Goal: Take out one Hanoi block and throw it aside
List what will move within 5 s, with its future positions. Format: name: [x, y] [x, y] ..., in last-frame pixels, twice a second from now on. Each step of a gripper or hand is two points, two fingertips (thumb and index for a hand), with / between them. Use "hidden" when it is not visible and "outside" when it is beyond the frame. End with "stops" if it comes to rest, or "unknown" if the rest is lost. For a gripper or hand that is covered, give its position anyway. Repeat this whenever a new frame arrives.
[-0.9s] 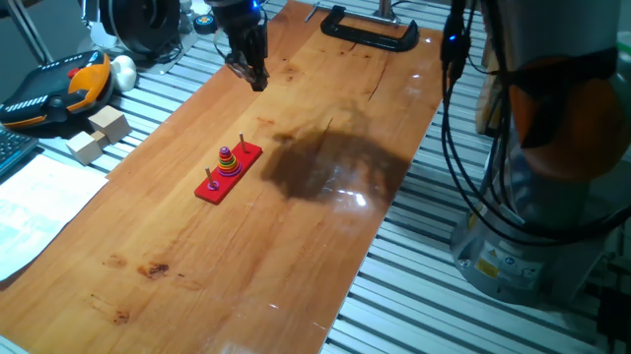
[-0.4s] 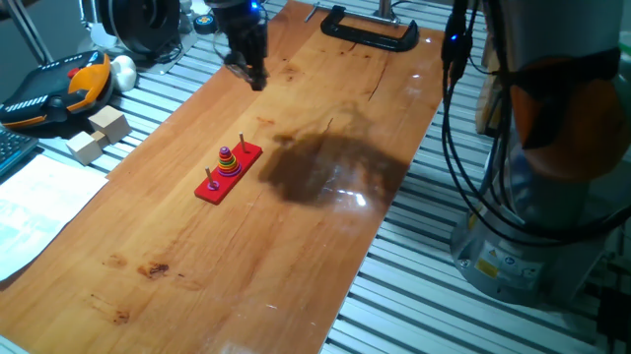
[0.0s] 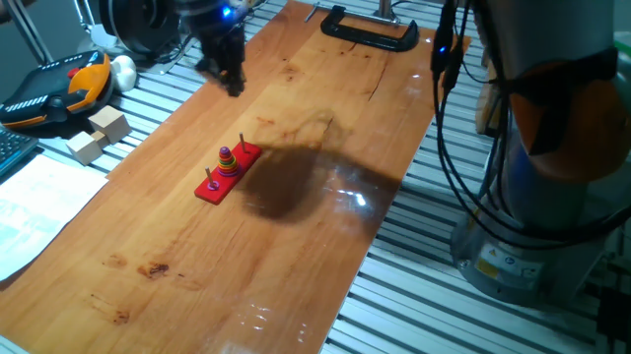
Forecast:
human hand: outside outside [45, 7]/[52, 2] [47, 15]/[52, 8] [48, 20]/[52, 12] stops
gripper: [239, 89]/[240, 88] [218, 111]/[226, 100] [210, 128]/[219, 116] [211, 143]/[221, 130] [216, 149]/[225, 135] [218, 157]/[227, 143] [220, 158]/[229, 144] [222, 159]/[231, 146] [223, 158]/[231, 147] stops

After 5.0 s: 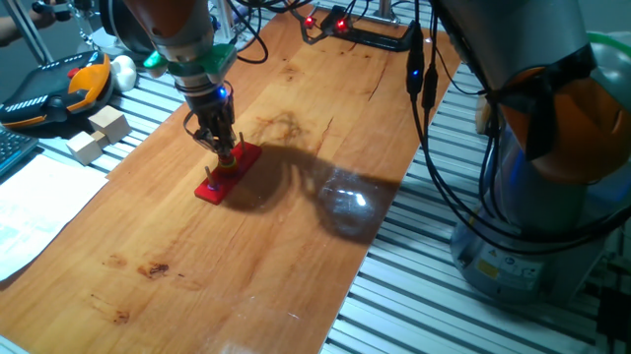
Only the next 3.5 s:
human hand: [51, 22]/[55, 14] [50, 19]/[54, 11] [49, 10]/[54, 5] [48, 5]/[54, 1] outside outside outside outside
gripper: [226, 154]/[229, 149] [225, 150]/[228, 145] [224, 136]/[226, 132] [231, 111]/[232, 110] [235, 108]/[235, 108] [232, 111]/[232, 110] [224, 112]/[224, 112] [215, 113]/[215, 113]

